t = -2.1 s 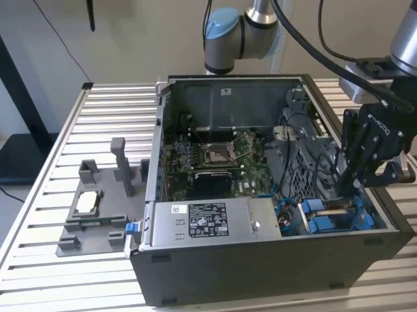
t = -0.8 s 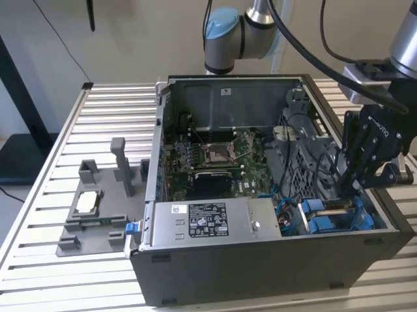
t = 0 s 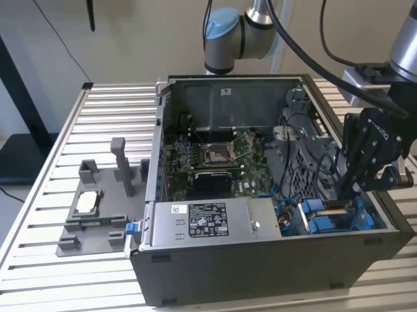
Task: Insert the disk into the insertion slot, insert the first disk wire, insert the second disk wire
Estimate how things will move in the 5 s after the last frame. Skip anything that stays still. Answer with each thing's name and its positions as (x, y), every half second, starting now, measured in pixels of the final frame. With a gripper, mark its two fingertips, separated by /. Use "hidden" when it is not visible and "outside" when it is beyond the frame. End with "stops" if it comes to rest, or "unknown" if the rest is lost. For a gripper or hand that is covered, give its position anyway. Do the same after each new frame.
black two-finger gripper: (342, 198)/(338, 191) (342, 199)/(338, 192) (342, 199)/(338, 193) (342, 200)/(338, 194) (342, 200)/(338, 194) (342, 201)/(338, 194) (341, 201)/(337, 194) (341, 202)/(336, 190) (343, 201)/(338, 188) (347, 197)/(342, 184) (357, 184)/(351, 173)

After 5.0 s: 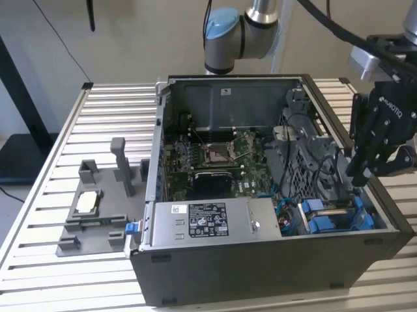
black two-finger gripper: (357, 184)/(351, 173) (361, 175)/(354, 165) (362, 168)/(355, 159) (360, 164)/(352, 155) (358, 162)/(351, 153) (357, 160)/(350, 151) (356, 158)/(349, 150) (355, 157)/(348, 148) stops

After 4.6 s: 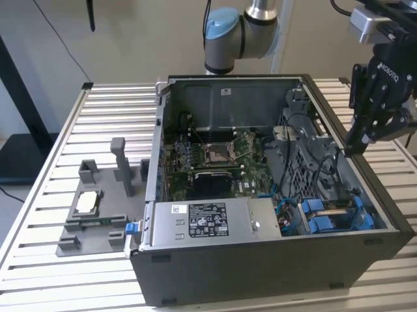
black disk cable: (336, 162) (336, 162) (336, 162) (335, 161) (333, 161) (330, 160) (328, 160) (326, 161) (323, 163) (321, 165) (319, 166)
black two-finger gripper: (354, 154)/(348, 147) (352, 155)/(347, 148) (351, 155)/(347, 149) (350, 155)/(346, 149) (348, 154)/(344, 148) (345, 153)/(341, 147) (343, 152)/(339, 147) (340, 153)/(337, 148) (338, 156)/(334, 151) (335, 158)/(332, 153) (333, 161)/(330, 155)

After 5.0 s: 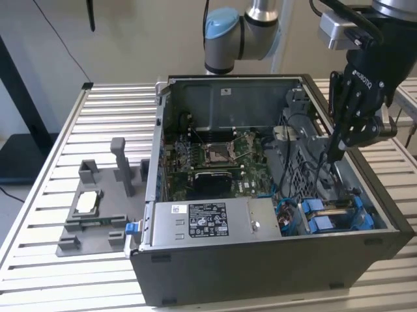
black disk cable: (319, 166) (316, 169) (315, 172) (317, 176) (318, 179) (317, 182) stops
black two-finger gripper: (333, 161)/(330, 155) (327, 163)/(324, 158) (327, 168)/(323, 162) (329, 174)/(325, 168) (330, 180)/(326, 174) (330, 185)/(326, 179) (331, 187)/(327, 181) (332, 188)/(328, 182) (332, 189)/(328, 183) stops

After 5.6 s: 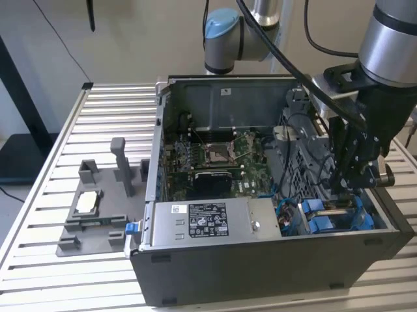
black two-finger gripper: (337, 194)/(333, 188) (337, 197)/(333, 191) (337, 199)/(333, 193) (337, 200)/(333, 194) (337, 201)/(333, 195) (337, 202)/(333, 196) (337, 203)/(333, 197) (336, 203)/(332, 198) (337, 205)/(332, 196) (337, 204)/(332, 193) (339, 200)/(334, 189)

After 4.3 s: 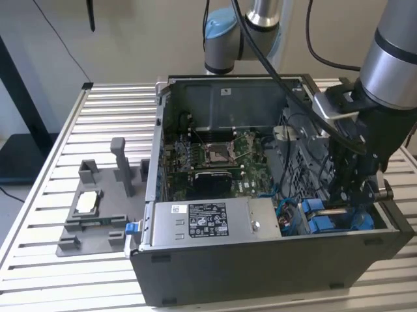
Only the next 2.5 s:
black two-finger gripper: (337, 205)/(332, 195) (338, 201)/(333, 191) (340, 197)/(335, 186) (341, 194)/(336, 182) (343, 192)/(337, 180) (343, 190)/(338, 178)

